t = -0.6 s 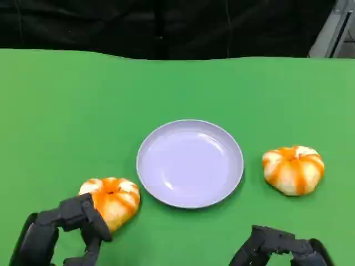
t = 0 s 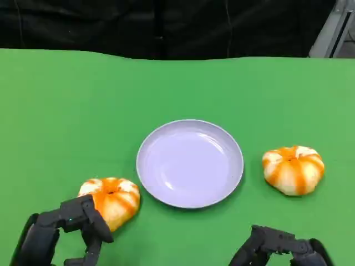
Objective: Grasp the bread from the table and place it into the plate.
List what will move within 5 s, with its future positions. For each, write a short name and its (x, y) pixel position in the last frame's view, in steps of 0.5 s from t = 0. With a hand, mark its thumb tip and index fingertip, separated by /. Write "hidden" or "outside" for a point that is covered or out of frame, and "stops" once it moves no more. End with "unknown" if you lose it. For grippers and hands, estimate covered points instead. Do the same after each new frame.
orange striped bread roll: (109, 205) (109, 205) (109, 205) (109, 205) (110, 204) (111, 203) (120, 191) (134, 172) (149, 154) (180, 161) (186, 179)
left robot hand: (98, 236)/(112, 241) (111, 247)/(115, 207) (118, 254)/(117, 178) (104, 244)/(111, 171) (107, 236)/(116, 175) (115, 228)/(125, 181) (123, 213)/(137, 174) (133, 194)/(151, 158) (142, 175)/(165, 141) (176, 182)/(196, 146) (166, 199)/(189, 142)
right robot hand: (248, 265)/(230, 265) (248, 265)/(228, 265) (246, 265)/(227, 265) (243, 260)/(224, 260) (242, 262)/(223, 261) (242, 265)/(223, 263) (236, 265)/(217, 264) (225, 263)/(207, 263) (215, 260)/(197, 262) (220, 260)/(202, 263) (229, 265)/(208, 265)

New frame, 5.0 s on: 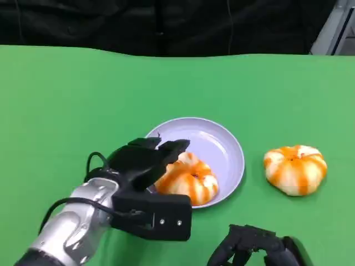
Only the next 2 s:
left robot hand: (166, 199)/(189, 142) (147, 211)/(165, 173) (128, 223)/(142, 203) (113, 239)/(126, 235) (104, 248)/(118, 254)
right robot hand: (229, 265)/(208, 265) (237, 265)/(218, 265) (246, 265)/(228, 265) (258, 265)/(240, 265) (265, 265)/(248, 265)

